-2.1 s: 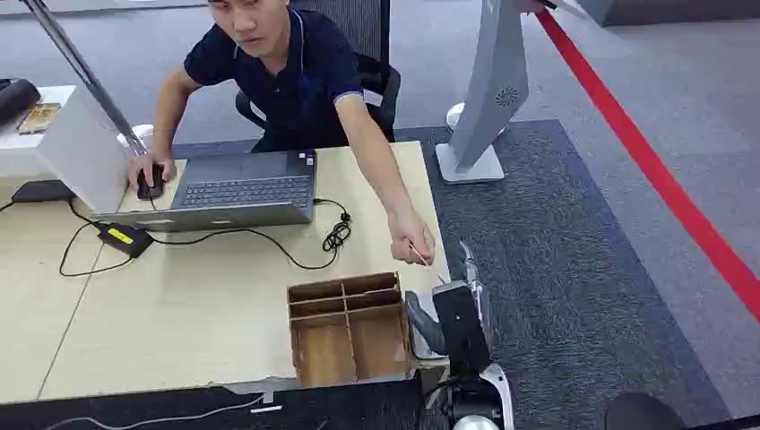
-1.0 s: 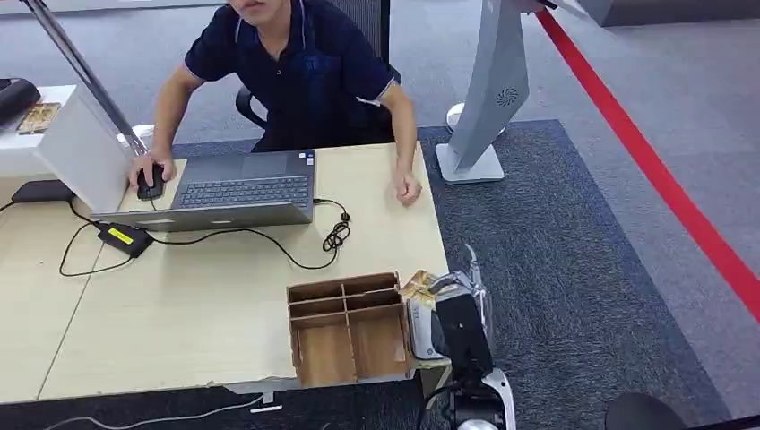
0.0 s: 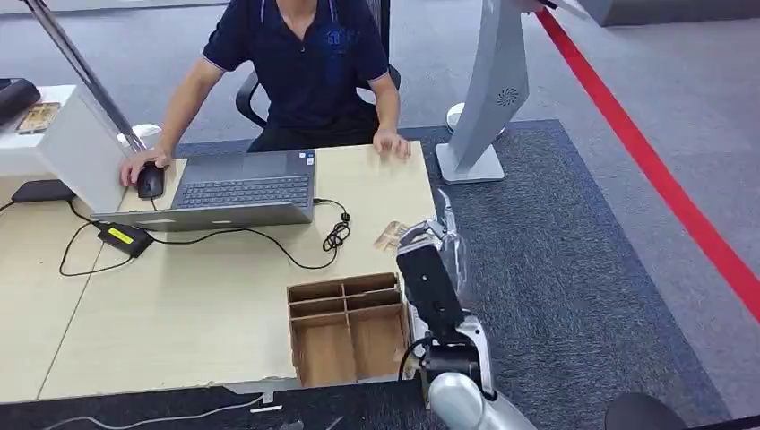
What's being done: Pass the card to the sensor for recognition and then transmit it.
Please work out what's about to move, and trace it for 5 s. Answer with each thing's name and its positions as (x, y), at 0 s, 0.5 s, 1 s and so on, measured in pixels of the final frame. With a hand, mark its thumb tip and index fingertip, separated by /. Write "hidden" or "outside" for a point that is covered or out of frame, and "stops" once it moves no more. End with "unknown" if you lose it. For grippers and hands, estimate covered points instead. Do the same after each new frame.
yellow printed card: (395, 238) (381, 245) (384, 251) (387, 253) (389, 255) (392, 255) (396, 256) (401, 258) (421, 270) (443, 294) (444, 313)
right robot hand: (404, 247)/(399, 240) (388, 251)/(384, 244) (389, 256)/(385, 248) (392, 258)/(387, 250) (394, 259)/(390, 251) (396, 260)/(393, 252) (401, 261)/(398, 252) (406, 263)/(402, 254) (427, 275)/(424, 266) (448, 298)/(445, 290) (450, 317)/(447, 308)
human hand on the right: (376, 151)/(385, 158) (373, 158)/(380, 167) (370, 159)/(376, 167) (374, 159)/(379, 167) (382, 157)/(386, 164) (392, 163)/(395, 170) (404, 189)/(412, 196) (397, 182)/(402, 191) (408, 201)/(418, 209) (410, 204)/(424, 213) (411, 204)/(424, 213)

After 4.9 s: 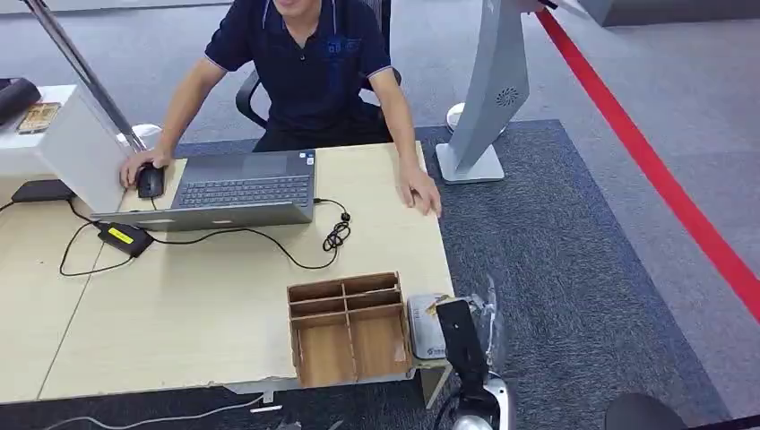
yellow printed card: (445, 310) (439, 327) (430, 330) (430, 294) (430, 258) (401, 240) (395, 232) (372, 173) (355, 131) (350, 114) (344, 98)
right robot hand: (451, 314)/(448, 305) (447, 329)/(444, 321) (438, 333)/(436, 324) (436, 297)/(433, 288) (435, 261)/(431, 252) (405, 247)/(403, 239) (397, 246)/(398, 236) (403, 250)/(422, 219) (407, 260)/(436, 211) (408, 279)/(437, 217) (409, 297)/(439, 224)
human hand on the left: (157, 165)/(132, 183) (158, 166)/(133, 183) (158, 166)/(133, 183) (158, 166)/(133, 183) (158, 166)/(133, 183) (156, 165)/(131, 183) (156, 164)/(131, 183) (156, 163)/(129, 181) (171, 157)/(146, 173) (208, 143)/(192, 156) (246, 129)/(237, 139)
human hand on the right: (411, 204)/(424, 213) (411, 204)/(424, 213) (412, 204)/(425, 213) (411, 201)/(426, 209) (411, 198)/(426, 205) (372, 221)/(393, 238) (375, 217)/(387, 236) (364, 162)/(372, 173) (355, 122)/(360, 128) (350, 106)/(356, 113) (344, 90)/(351, 97)

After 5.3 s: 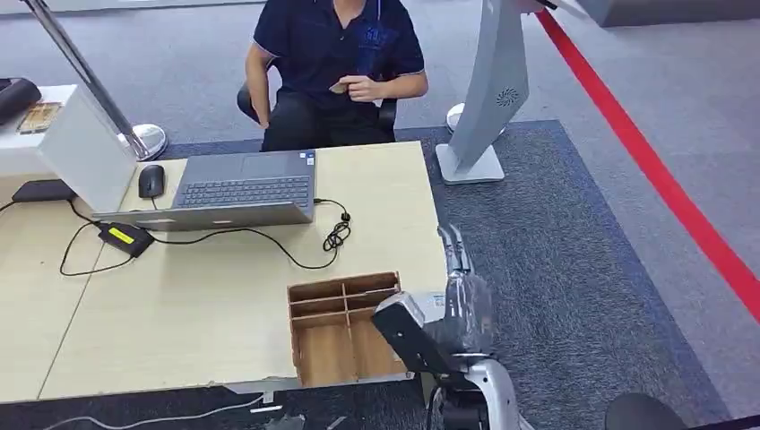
yellow printed card: (341, 88) (342, 94) (344, 100) (345, 105) (344, 107) (344, 112) (349, 114) (337, 120) hidden hidden hidden
right robot hand: (410, 308)/(439, 228) (401, 311)/(431, 234) (393, 314)/(422, 241) (384, 316)/(415, 245) (377, 311)/(408, 241) (368, 301)/(399, 232) (367, 301)/(398, 233) (367, 303)/(399, 238) (367, 305)/(400, 239) (373, 309)/(407, 242) (376, 309)/(409, 242)
human hand on the left: (268, 121)/(265, 129) (275, 128)/(271, 136) (281, 135)/(277, 143) (285, 140)/(280, 148) (279, 139)/(275, 147) (276, 142)/(272, 151) (270, 138)/(266, 148) (262, 132)/(259, 143) stops
human hand on the right: (341, 81)/(348, 88) (343, 88)/(350, 95) (345, 95)/(351, 101) (346, 101)/(352, 107) (345, 103)/(352, 109) (345, 109)/(352, 114) (347, 112)/(353, 116) (330, 116)/(334, 122) stops

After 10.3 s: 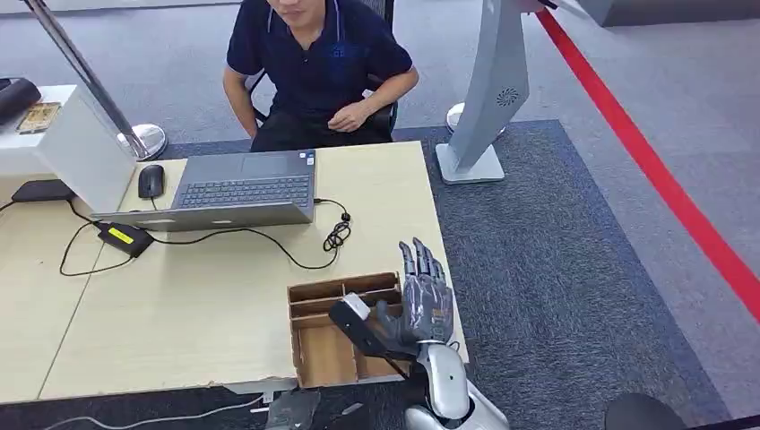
right robot hand: (381, 302)/(400, 242) (383, 299)/(395, 251) (383, 299)/(392, 258) (378, 301)/(385, 265) (362, 306)/(365, 284) (354, 308)/(356, 292) (352, 309)/(353, 292) (350, 310)/(350, 292) (354, 308)/(354, 290) stops

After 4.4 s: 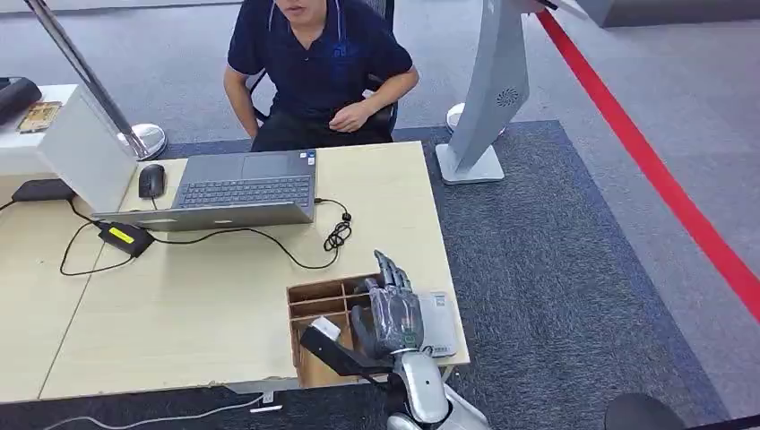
right robot hand: (356, 308)/(355, 291) (358, 307)/(357, 290) (360, 306)/(358, 289) (360, 306)/(359, 287) (362, 306)/(360, 288) (362, 306)/(366, 282) (362, 309)/(363, 270) (364, 309)/(363, 270) (366, 308)/(366, 271) (371, 307)/(371, 272) (379, 305)/(387, 274)

